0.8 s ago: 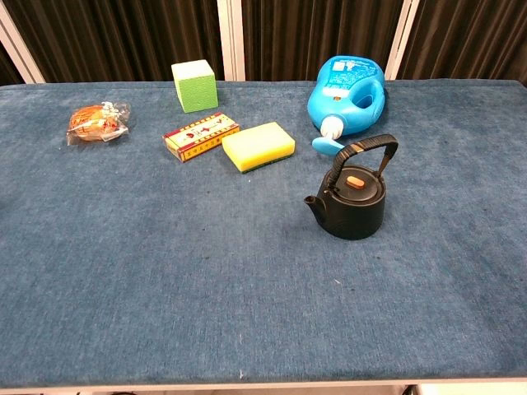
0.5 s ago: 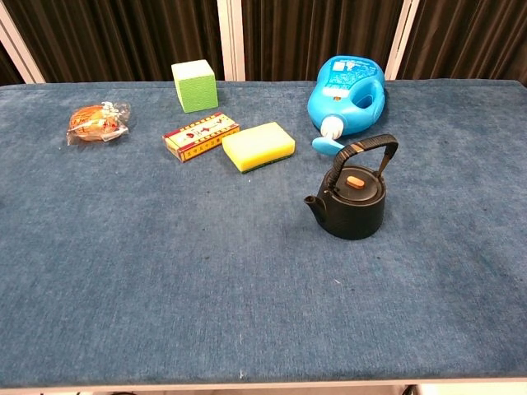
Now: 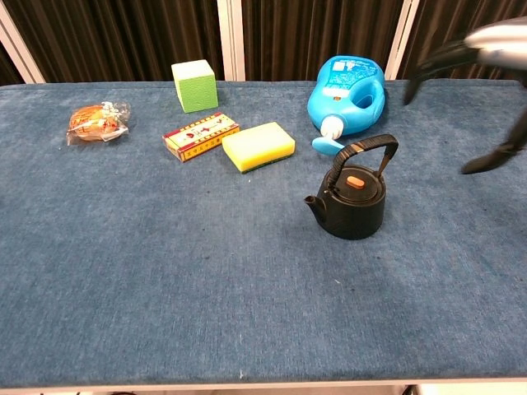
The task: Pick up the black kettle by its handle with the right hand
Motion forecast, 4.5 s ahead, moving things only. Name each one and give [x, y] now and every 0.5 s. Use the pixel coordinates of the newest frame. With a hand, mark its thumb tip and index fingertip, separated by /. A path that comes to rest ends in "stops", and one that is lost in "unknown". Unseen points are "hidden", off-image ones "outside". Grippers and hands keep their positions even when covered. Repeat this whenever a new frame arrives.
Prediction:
black kettle: [352, 195] [352, 195] [352, 195] [353, 195] [354, 197] [355, 191] [362, 166] [374, 144] [380, 140] [382, 147]
right robot hand: [462, 171]/[406, 103] [412, 192]/[370, 142] [381, 208]/[357, 171] [381, 215]/[376, 182] [380, 221]/[390, 183] [369, 208]/[392, 163] [355, 171]/[394, 121] [350, 136]/[410, 90] [351, 110]/[419, 82] [349, 112]/[415, 92]

